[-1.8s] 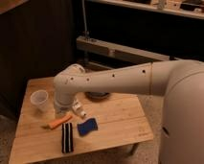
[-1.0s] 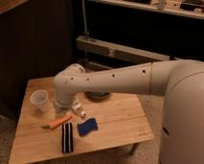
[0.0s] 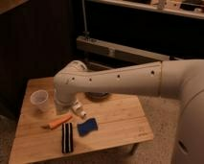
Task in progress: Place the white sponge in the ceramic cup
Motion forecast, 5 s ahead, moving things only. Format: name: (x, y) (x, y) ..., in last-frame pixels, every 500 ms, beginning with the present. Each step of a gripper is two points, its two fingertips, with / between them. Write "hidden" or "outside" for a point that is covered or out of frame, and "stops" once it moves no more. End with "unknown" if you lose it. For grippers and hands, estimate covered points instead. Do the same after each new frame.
robot's right gripper: (57, 114)/(56, 111) (70, 110)/(70, 108) (78, 118)/(72, 106) (78, 120)/(71, 106) (78, 120)/(71, 106) (78, 120)/(71, 106) (78, 120)/(71, 106) (77, 122)/(70, 108) (78, 126)/(71, 113) (80, 131)/(73, 117) (82, 134)/(75, 121)

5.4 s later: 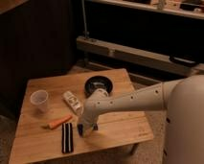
blue sponge: (87, 127) (87, 127) (87, 127) (86, 127) (86, 127) (86, 127) (85, 125) (85, 122) (83, 112) (72, 98) (57, 89)
robot's right gripper: (83, 135)/(76, 122) (83, 135)/(76, 121) (82, 134)/(76, 121) (81, 134)/(75, 121) (80, 135)/(74, 122) (80, 133)/(75, 123) (79, 130)/(76, 124) (78, 125)/(76, 121) (76, 114)/(74, 110) (65, 100)/(63, 96) (47, 90)/(45, 86)

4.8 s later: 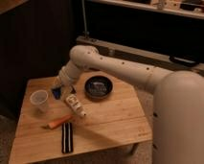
blue sponge: (63, 91) (49, 86) (36, 88) (25, 94) (17, 102) (26, 100) (30, 99) (31, 99) (33, 99) (35, 98) (37, 97)
robot's right gripper: (54, 93)/(52, 89) (39, 87)/(36, 83) (35, 87)/(32, 84) (17, 98)/(13, 94) (9, 106)/(5, 103) (22, 102)/(18, 98) (24, 102)/(20, 99) (28, 107)/(17, 96) (34, 109)/(18, 92) stops

